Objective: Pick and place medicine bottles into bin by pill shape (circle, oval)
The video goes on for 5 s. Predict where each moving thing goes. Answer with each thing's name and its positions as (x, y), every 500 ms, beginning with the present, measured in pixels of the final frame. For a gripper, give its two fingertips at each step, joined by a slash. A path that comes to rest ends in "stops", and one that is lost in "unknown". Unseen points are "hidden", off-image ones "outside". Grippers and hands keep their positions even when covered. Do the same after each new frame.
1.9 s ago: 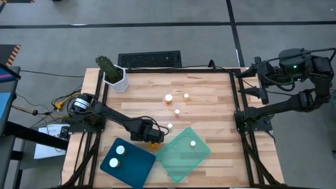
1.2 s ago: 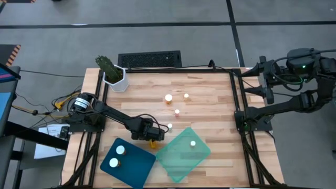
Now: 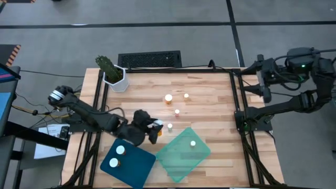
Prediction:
amber pill bottle with white cap: (159, 128) (164, 113) (166, 107) (165, 107) (166, 104) (168, 100) (168, 99) (168, 98) (168, 98) (169, 101) (167, 108)
robot's left gripper: (158, 119)/(163, 125) (162, 105)/(167, 112) (165, 98)/(169, 107) (165, 97)/(169, 106) (166, 94)/(170, 103) (168, 91)/(172, 100) (169, 90)/(172, 100) (169, 90)/(172, 99) (166, 94)/(171, 107) (155, 96)/(158, 105) (161, 103)/(163, 113)
robot's right gripper: (237, 89)/(236, 75) (207, 108)/(201, 94) (185, 122)/(178, 108) (175, 116)/(169, 102) (172, 110)/(168, 96) (172, 109)/(167, 95) (171, 106)/(168, 96) (171, 105)/(168, 98) (170, 101)/(168, 94) (172, 108)/(170, 101) (169, 114)/(167, 108)

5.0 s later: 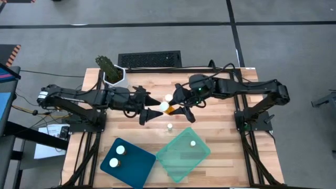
amber pill bottle with white cap: (167, 108) (167, 109) (167, 108) (167, 108) (168, 108) (168, 108) (167, 107) (168, 108) (164, 109) (156, 123) (146, 141)
robot's left gripper: (161, 103)/(163, 113) (164, 105)/(166, 115) (166, 103)/(168, 113) (169, 104)/(170, 114) (169, 103)/(170, 112) (168, 104)/(170, 112) (168, 104)/(170, 111) (168, 104)/(170, 111) (168, 104)/(169, 111) (166, 111)/(167, 118) (146, 137)/(148, 145)
robot's right gripper: (169, 114)/(167, 108) (169, 115)/(167, 108) (169, 116)/(167, 108) (169, 115)/(167, 108) (170, 115)/(168, 108) (170, 115)/(168, 108) (170, 115)/(168, 108) (170, 116)/(168, 107) (172, 116)/(169, 106) (179, 109)/(177, 98) (193, 104)/(190, 93)

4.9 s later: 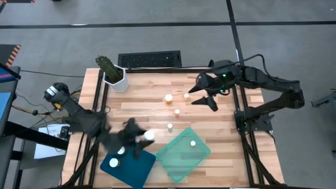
amber pill bottle with white cap: (149, 138) (136, 154) (141, 159) (144, 158) (147, 152) (153, 136) (159, 120) (163, 114) (168, 111) (169, 112) (170, 114)
robot's left gripper: (153, 133)/(155, 141) (139, 149)/(141, 155) (144, 154)/(147, 161) (146, 155)/(148, 162) (151, 147)/(155, 155) (151, 120)/(157, 127) (161, 112)/(167, 122) (171, 104)/(175, 115) (173, 103)/(177, 113) (172, 104)/(176, 114) (163, 111)/(168, 122)
robot's right gripper: (191, 104)/(189, 93) (193, 104)/(191, 93) (191, 103)/(189, 93) (191, 104)/(189, 93) (191, 106)/(189, 95) (180, 126)/(174, 114) (172, 125)/(165, 113) (172, 123)/(165, 110) (171, 120)/(165, 109) (170, 118)/(166, 111) (171, 121)/(168, 114)

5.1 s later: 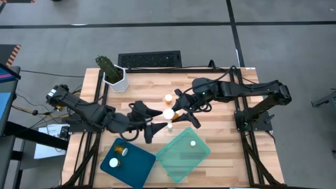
amber pill bottle with white cap: (171, 114) (168, 117) (167, 119) (167, 120) (167, 120) (168, 120) (168, 121) (159, 131) (143, 148) (135, 159) hidden
robot's left gripper: (163, 112)/(168, 122) (167, 112)/(171, 122) (167, 114)/(170, 124) (168, 116)/(171, 127) (169, 118)/(170, 126) (169, 119)/(170, 125) (169, 119)/(170, 126) (161, 124)/(163, 130) (140, 147)/(143, 154) (133, 156)/(136, 164) (130, 152)/(133, 159)
robot's right gripper: (172, 122)/(169, 115) (171, 127)/(167, 120) (168, 127)/(165, 121) (169, 128)/(166, 121) (169, 128)/(166, 121) (169, 128)/(166, 121) (170, 129)/(167, 120) (179, 127)/(176, 118) (184, 125)/(182, 116) (187, 119)/(184, 110) (195, 111)/(192, 101)

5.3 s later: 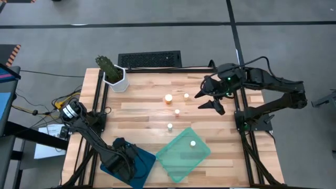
amber pill bottle with white cap: (169, 99) (169, 99) (169, 99) (169, 99) (169, 99) (169, 99) (169, 99) (169, 99) (168, 100) (168, 101) (159, 118)
robot's left gripper: (130, 151)/(133, 158) (130, 150)/(133, 157) (129, 150)/(133, 159) (128, 150)/(133, 160) (155, 105)/(160, 115) (165, 83)/(168, 92) (169, 91)/(171, 99) (170, 93)/(171, 102) (169, 95)/(171, 103) (168, 97)/(169, 103) (167, 100)/(168, 107)
robot's right gripper: (198, 109)/(195, 98) (198, 108)/(195, 98) (198, 108)/(195, 98) (200, 108)/(197, 97) (209, 101)/(206, 90) (210, 96)/(209, 86) stops

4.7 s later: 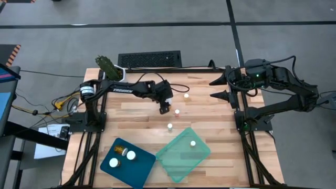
amber pill bottle with white cap: (169, 102) (152, 129) (138, 154) (130, 166) stops
robot's left gripper: (168, 99)/(170, 105) (160, 110)/(161, 117) (136, 150)/(136, 158) (124, 166)/(126, 175) (127, 162)/(130, 169) (126, 158)/(130, 165) (127, 158)/(130, 166) (127, 158)/(130, 166) (124, 160)/(128, 170) (136, 148)/(141, 160) (169, 116)/(172, 126)

